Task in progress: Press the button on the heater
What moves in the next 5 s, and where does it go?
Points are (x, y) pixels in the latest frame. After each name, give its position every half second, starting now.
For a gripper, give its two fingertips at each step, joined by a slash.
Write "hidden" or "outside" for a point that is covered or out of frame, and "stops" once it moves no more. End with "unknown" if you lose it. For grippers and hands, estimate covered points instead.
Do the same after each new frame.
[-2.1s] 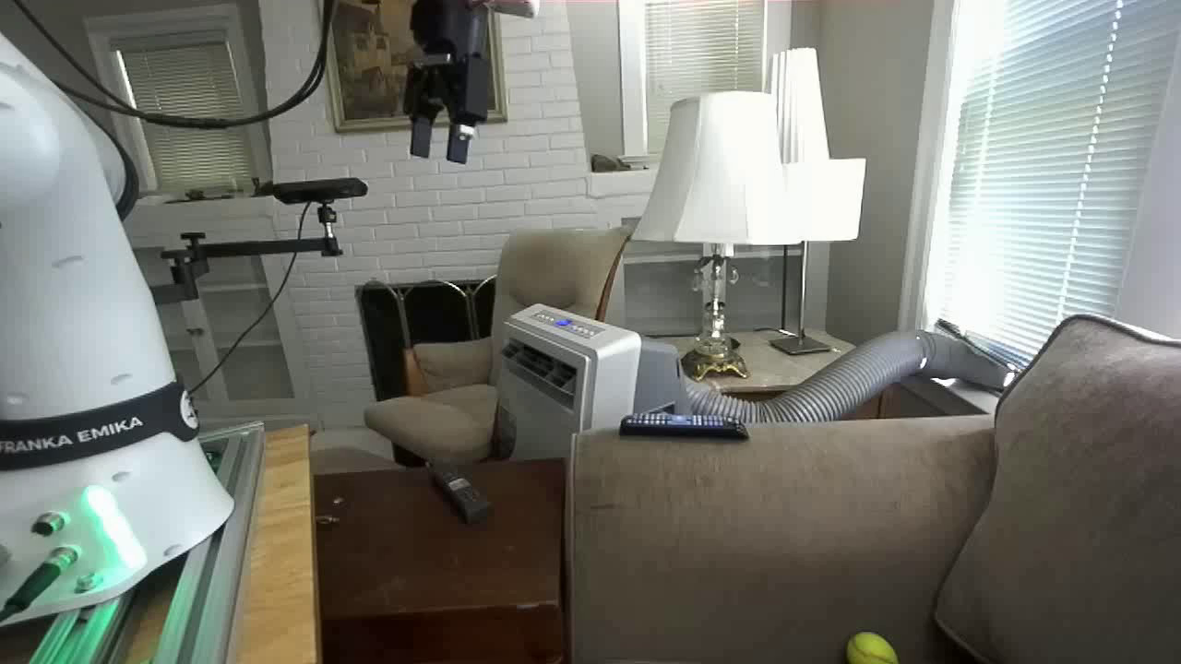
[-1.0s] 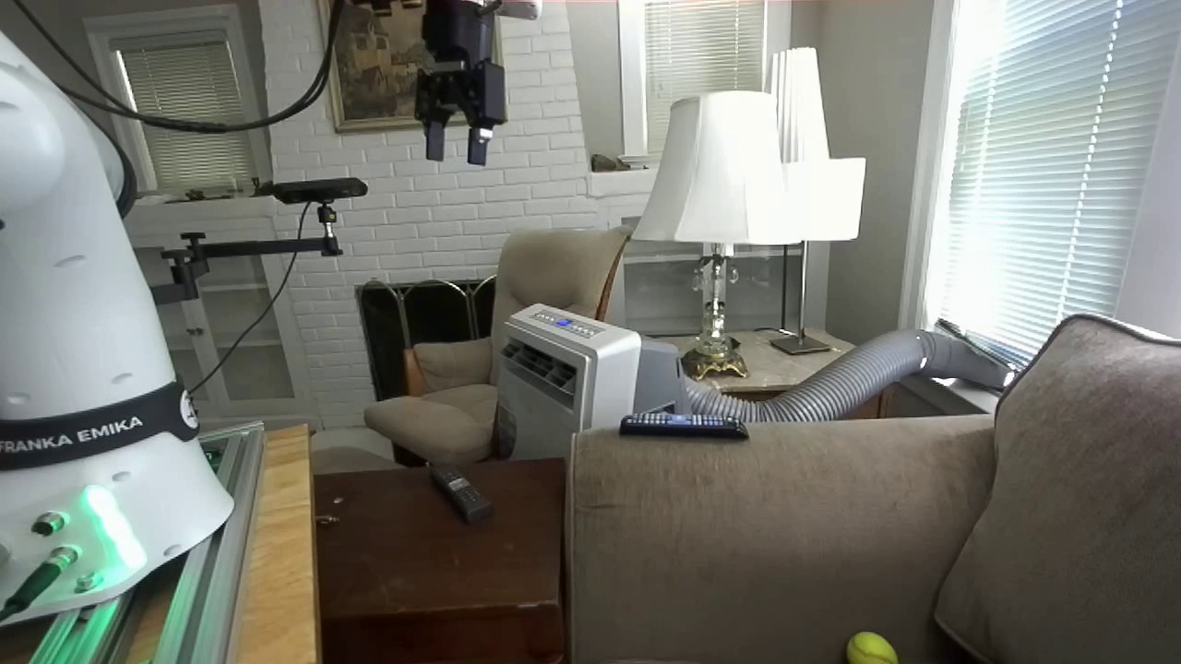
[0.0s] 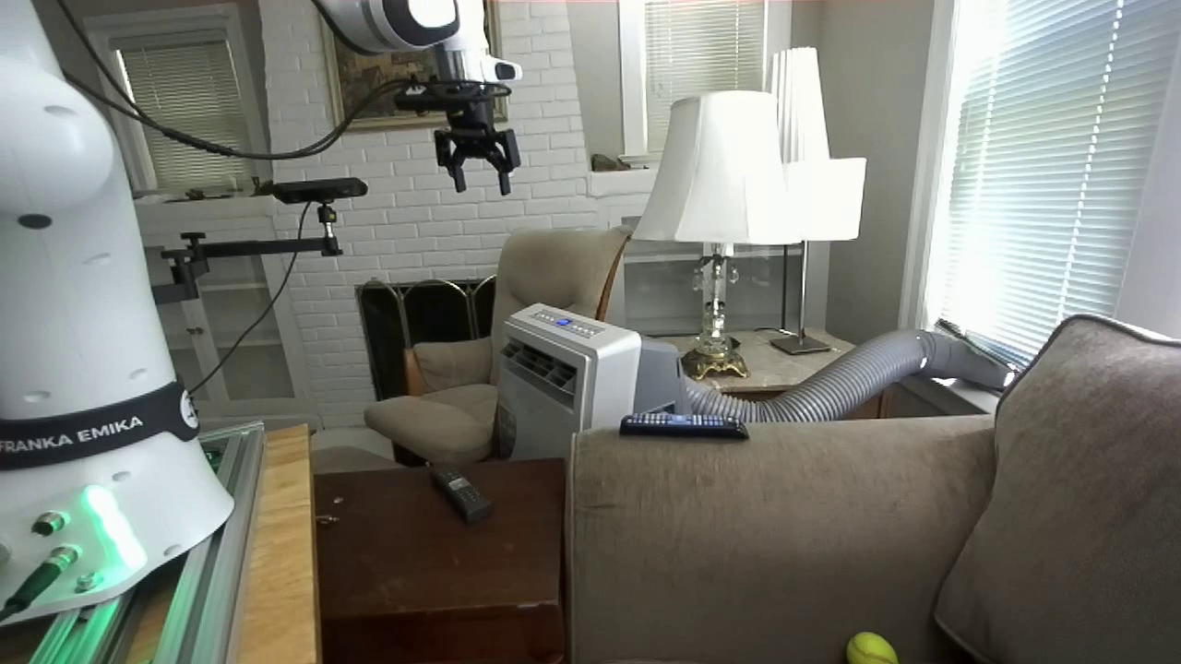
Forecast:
gripper: (506, 195)/(465, 192) (513, 208)/(476, 205) (520, 216)/(485, 214) (520, 214)/(486, 212) (530, 225)/(496, 226) (528, 248)/(497, 249) (530, 269)/(516, 270) (525, 284)/(525, 284) (534, 293)/(534, 293) stops

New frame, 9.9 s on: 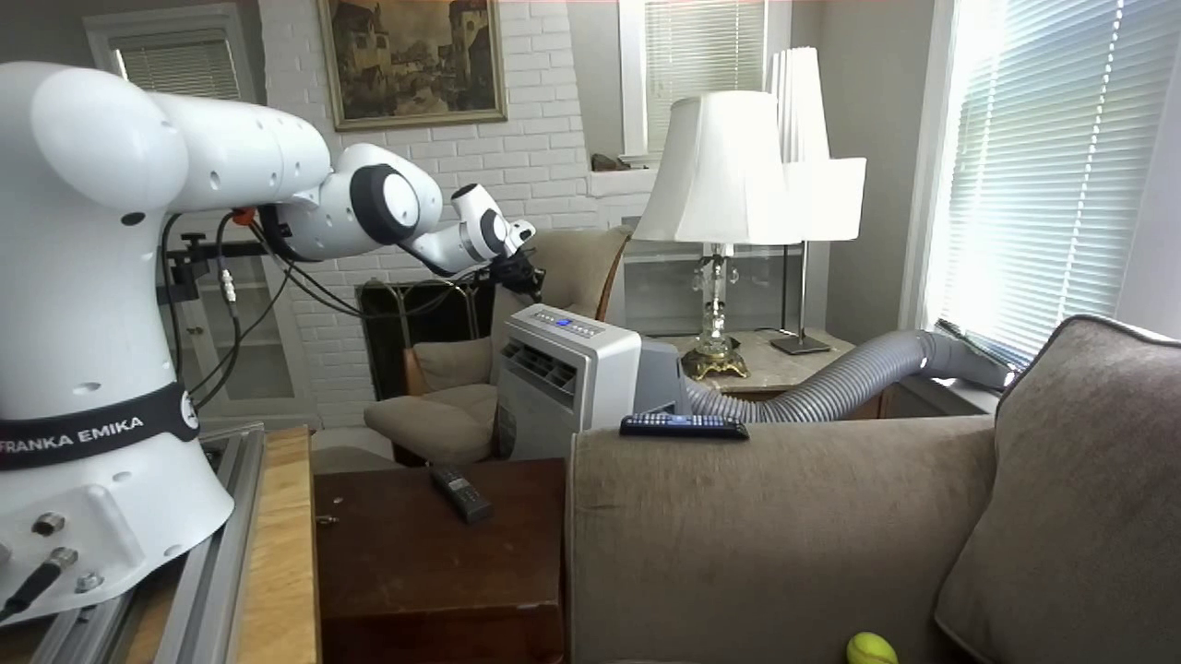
gripper: (539, 299)/(538, 299) (540, 306)/(540, 306) (540, 309)/(540, 309) (538, 307)/(538, 308) (535, 244)/(535, 244) (546, 182)/(545, 182) (540, 123)/(539, 123) (562, 82)/(549, 88) (592, 131)/(564, 136) (581, 161)/(553, 163) (571, 115)/(539, 119)

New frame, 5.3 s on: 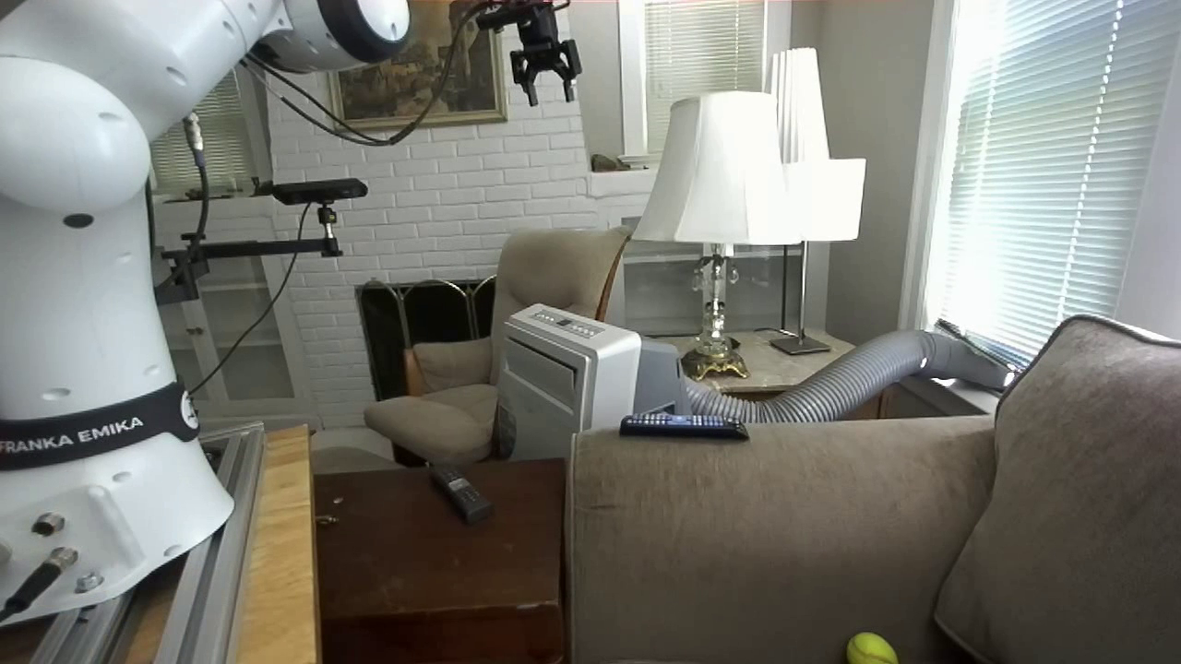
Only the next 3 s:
gripper: (571, 100)/(538, 105) (582, 80)/(548, 86) (602, 10)/(562, 23) outside outside/(579, 0) (621, 38)/(578, 51) (609, 30)/(563, 43)

